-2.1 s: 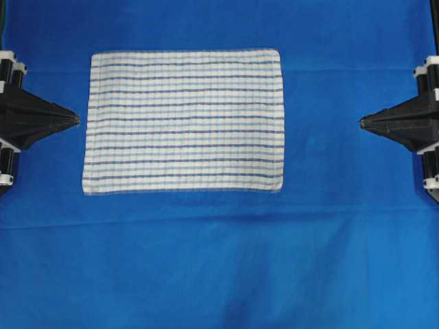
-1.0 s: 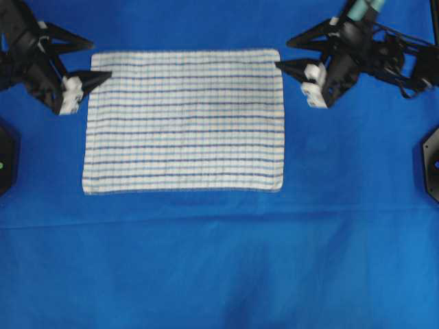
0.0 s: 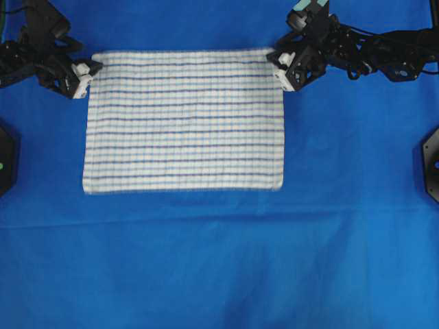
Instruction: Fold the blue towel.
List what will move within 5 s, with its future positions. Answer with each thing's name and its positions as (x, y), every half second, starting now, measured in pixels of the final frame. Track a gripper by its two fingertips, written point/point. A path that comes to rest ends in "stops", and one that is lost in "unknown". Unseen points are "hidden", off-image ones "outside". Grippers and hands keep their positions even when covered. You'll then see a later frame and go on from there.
blue-striped white towel: (184, 121) (184, 118) (184, 117) (184, 124) (184, 143) (183, 151) stops
robot's left gripper: (83, 46)/(103, 65) (93, 57)/(95, 59) (97, 47)/(99, 50) (101, 77)/(103, 79) (97, 128)/(98, 131) (88, 158)/(88, 161) (87, 159)/(88, 162) (85, 140)/(87, 175) (78, 108)/(87, 140) (89, 100)/(103, 129) (96, 107)/(106, 126)
robot's right gripper: (266, 64)/(284, 42) (270, 58)/(278, 49) (269, 45)/(277, 35) (267, 74)/(274, 63) (273, 141)/(276, 128) (273, 173)/(275, 159) (274, 177)/(276, 163) (270, 186)/(275, 147) (267, 139)/(279, 104) (267, 130)/(281, 99) (270, 128)/(281, 104)

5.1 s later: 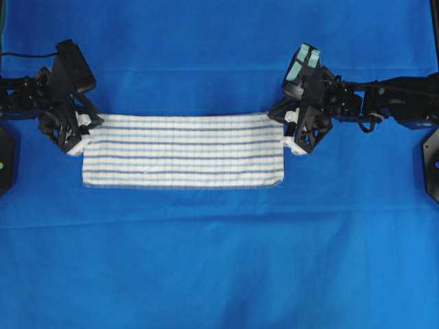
blue-striped white towel: (183, 151) (183, 151) (189, 126) (200, 113) (215, 108) (236, 99) (255, 102) (275, 112) (277, 121) (251, 129) (242, 128)
robot's left gripper: (96, 114)/(101, 124) (98, 121)/(99, 123) (97, 112)/(98, 115) (89, 116)/(90, 119) (123, 150)/(123, 153) (203, 195)/(203, 199) (257, 209)/(257, 213) (309, 219)/(309, 223) (291, 219)/(291, 222) (241, 219)/(241, 223) (234, 217)/(235, 228)
robot's right gripper: (272, 125)/(278, 111) (272, 122)/(277, 112) (281, 104)/(286, 92) (287, 108)/(291, 95) (273, 76)/(279, 64) (266, 20)/(274, 9) (248, 1)/outside (274, 8)/outside (263, 19)/(270, 8) (217, 23)/(224, 12) (218, 23)/(225, 12)

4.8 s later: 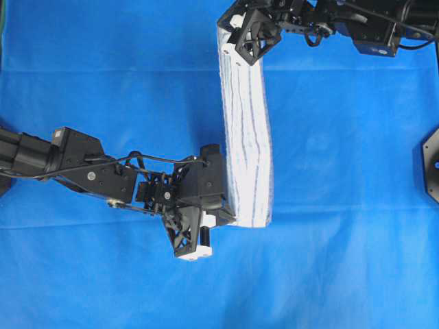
blue-striped white towel: (247, 128) (235, 127) (230, 127) (230, 127) (230, 127) (230, 127) (230, 127) (230, 125) (229, 117) (228, 109) (227, 106)
robot's left gripper: (236, 220)/(236, 223) (213, 209)/(214, 243) (172, 188)/(170, 224) (142, 125)/(139, 164) (141, 101)/(143, 138) (171, 36)/(187, 67) (183, 15)/(205, 43) (192, 19)/(211, 42) (204, 34)/(206, 37) (205, 14)/(207, 17) (207, 7)/(209, 10)
robot's right gripper: (218, 24)/(225, 13) (217, 31)/(236, 2) (256, 46)/(275, 12) (305, 113)/(312, 70) (304, 110)/(312, 69) (274, 49)/(294, 14) (258, 43)/(280, 14) (252, 49)/(272, 22) (255, 44)/(262, 34) (258, 30)/(266, 20) (258, 18)/(267, 9)

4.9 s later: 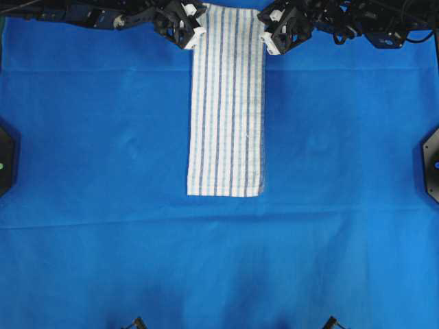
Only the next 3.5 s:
blue-striped white towel: (227, 103) (226, 121) (226, 138) (225, 148) stops
robot's left gripper: (207, 5)/(209, 7) (205, 45)/(207, 48) (201, 124)/(201, 128) (195, 167)/(195, 171) (195, 167)/(195, 172) (190, 150)/(190, 184) (154, 127)/(151, 167) (82, 109)/(76, 154)
robot's right gripper: (258, 20)/(266, 10) (257, 49)/(265, 38) (259, 128)/(264, 115) (257, 166)/(259, 152) (257, 170)/(260, 156) (257, 182)/(263, 146) (295, 156)/(296, 109) (369, 141)/(369, 90)

